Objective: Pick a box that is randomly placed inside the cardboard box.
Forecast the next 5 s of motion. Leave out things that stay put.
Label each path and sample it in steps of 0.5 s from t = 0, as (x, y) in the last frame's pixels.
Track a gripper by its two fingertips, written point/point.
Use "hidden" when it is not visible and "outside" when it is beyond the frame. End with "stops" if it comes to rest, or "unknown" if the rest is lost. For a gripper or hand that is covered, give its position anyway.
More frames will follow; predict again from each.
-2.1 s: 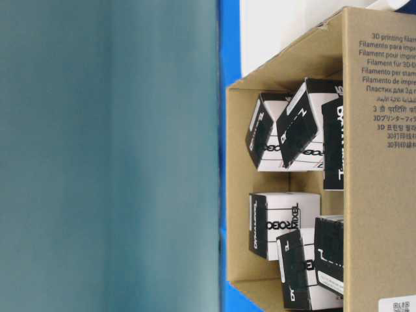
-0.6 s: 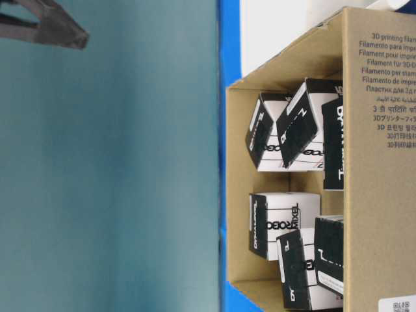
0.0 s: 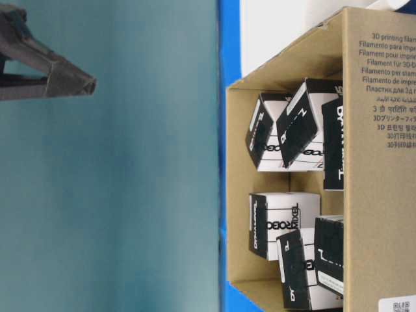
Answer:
robot's right gripper: (84, 84)/(84, 84) (85, 125)/(85, 125) (110, 167)/(110, 167) (142, 197)/(142, 197) (180, 228)/(180, 226) (264, 226)/(264, 221) (240, 305)/(249, 260) outside/(287, 237) outside/(302, 215) outside/(333, 203) outside/(357, 211)

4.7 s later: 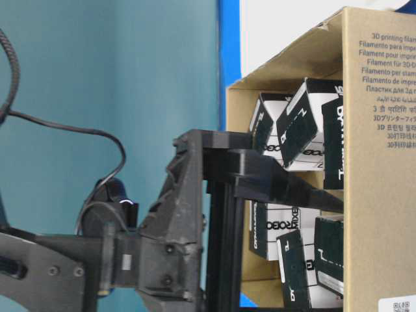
small black and white Robotis box: (359, 258) (359, 265) (358, 265) (236, 253) (100, 194) (66, 126) (75, 68) (101, 20) (174, 19) (225, 29) (261, 32)
robot's right gripper: outside/(341, 202) outside/(359, 208) (353, 301)/(360, 223) (236, 304)/(246, 227) (62, 220)/(63, 145) (26, 166)/(19, 97) (4, 105)/outside (89, 49)/outside (176, 48)/outside (215, 56)/(220, 6) (252, 57)/(258, 6)

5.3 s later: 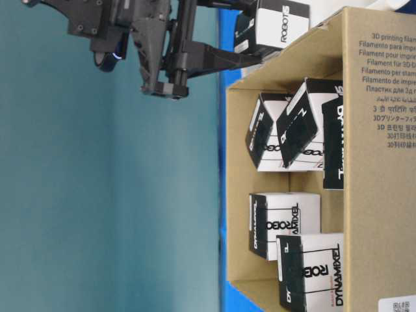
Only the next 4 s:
robot's right gripper: (259, 61)/(265, 11) (259, 73)/(269, 5) (256, 77)/(268, 1) (166, 83)/(183, 7) (94, 111)/(121, 48) (50, 105)/(83, 80) (50, 71)/(75, 80) outside outside

